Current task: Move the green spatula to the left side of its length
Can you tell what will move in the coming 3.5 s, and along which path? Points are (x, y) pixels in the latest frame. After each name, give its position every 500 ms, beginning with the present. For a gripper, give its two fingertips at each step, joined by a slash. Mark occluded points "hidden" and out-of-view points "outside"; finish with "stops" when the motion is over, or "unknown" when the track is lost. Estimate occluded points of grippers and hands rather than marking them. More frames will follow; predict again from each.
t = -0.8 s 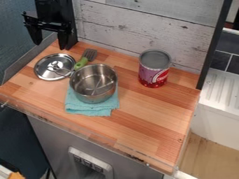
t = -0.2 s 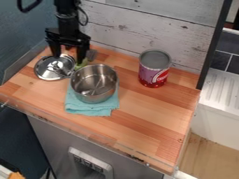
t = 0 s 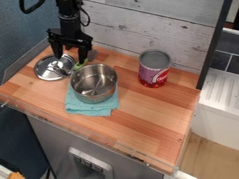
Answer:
green-handled spatula: (85, 60) (85, 60) (84, 59) (84, 46) (93, 45) (113, 75) (124, 97) (129, 100)
black robot gripper: (59, 59)/(81, 64) (65, 65)/(86, 69) (70, 66)/(84, 69) (74, 53)/(85, 56) (83, 54)/(96, 57) (101, 86)/(114, 91) (111, 109)/(125, 115) (115, 112)/(128, 118)

